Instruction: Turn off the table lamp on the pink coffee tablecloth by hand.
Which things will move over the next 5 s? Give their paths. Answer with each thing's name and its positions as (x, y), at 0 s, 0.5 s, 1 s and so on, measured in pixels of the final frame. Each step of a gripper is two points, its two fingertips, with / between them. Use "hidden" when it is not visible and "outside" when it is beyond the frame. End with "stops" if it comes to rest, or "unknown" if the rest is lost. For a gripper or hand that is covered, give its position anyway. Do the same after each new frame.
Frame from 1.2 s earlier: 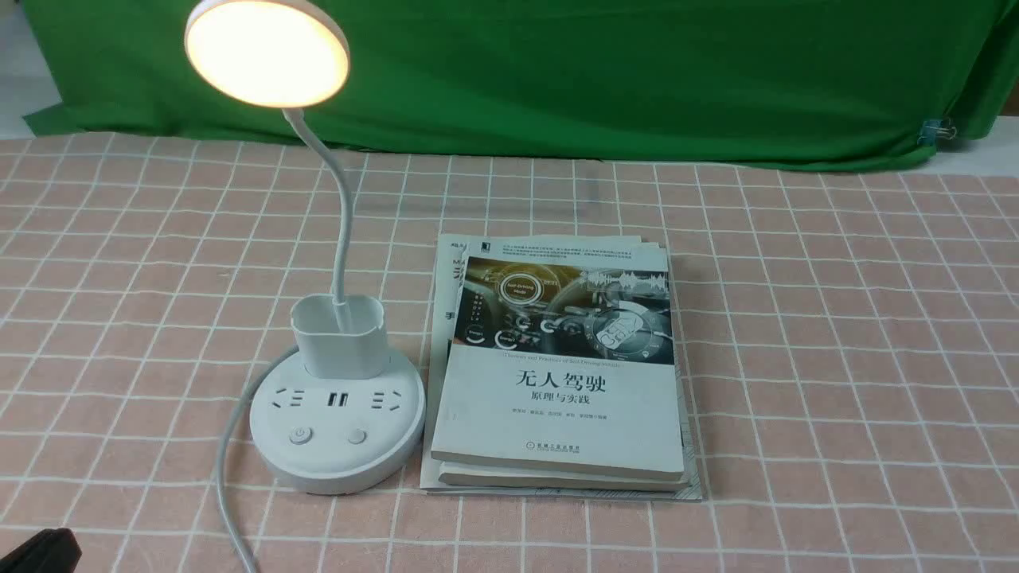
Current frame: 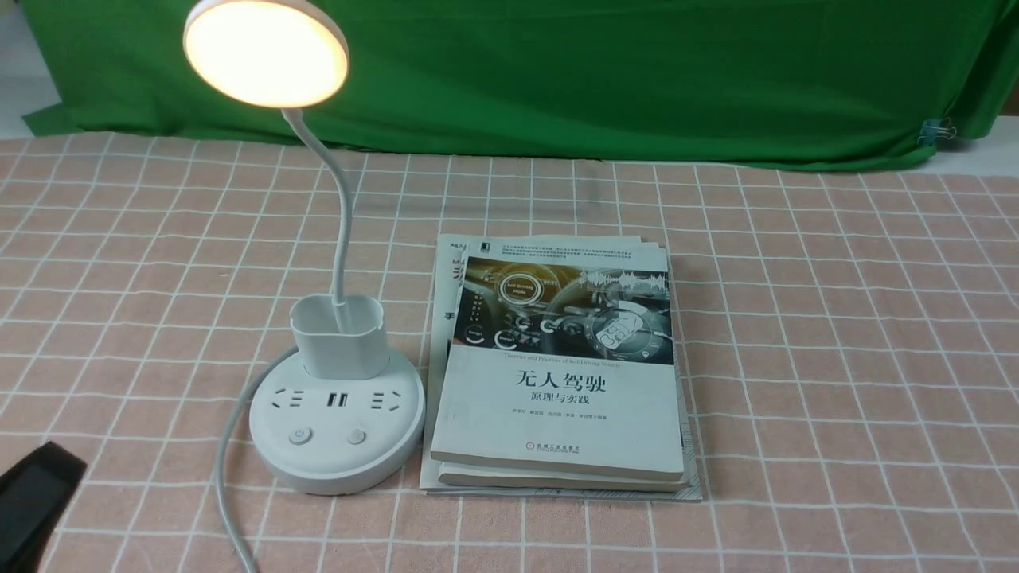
robot's left gripper: (42, 471)/(44, 470) (192, 491)/(194, 491) (352, 435)/(352, 435) (362, 449)/(362, 449) (361, 414)/(361, 414) (359, 444)/(359, 444) (364, 427)/(364, 427) (358, 422)/(358, 422) (268, 397)/(268, 397) (220, 479)/(221, 479) (83, 480)/(84, 480)

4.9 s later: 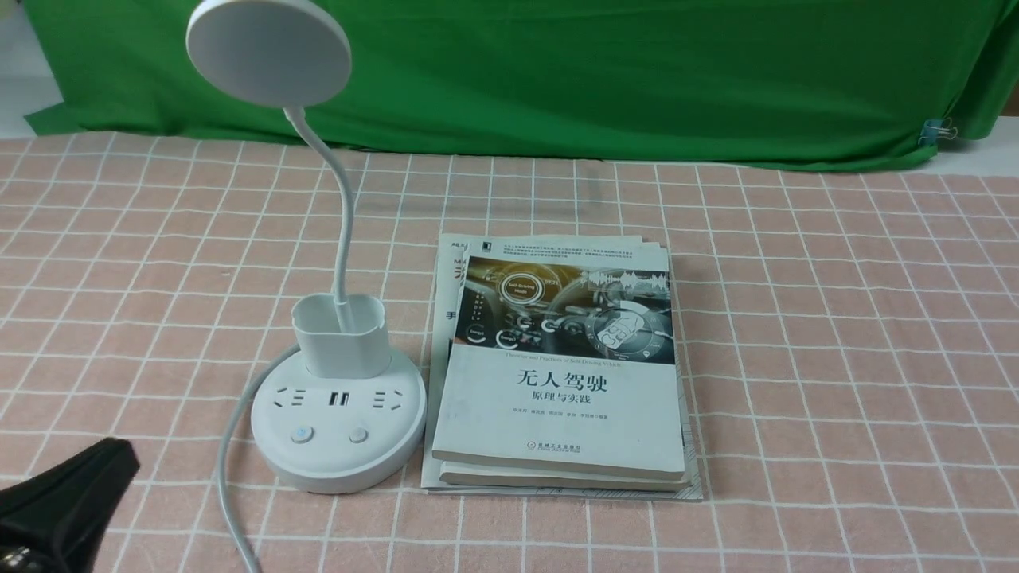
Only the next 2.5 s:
robot's left gripper: (136, 459)/(137, 459) (44, 558)/(45, 558) stops

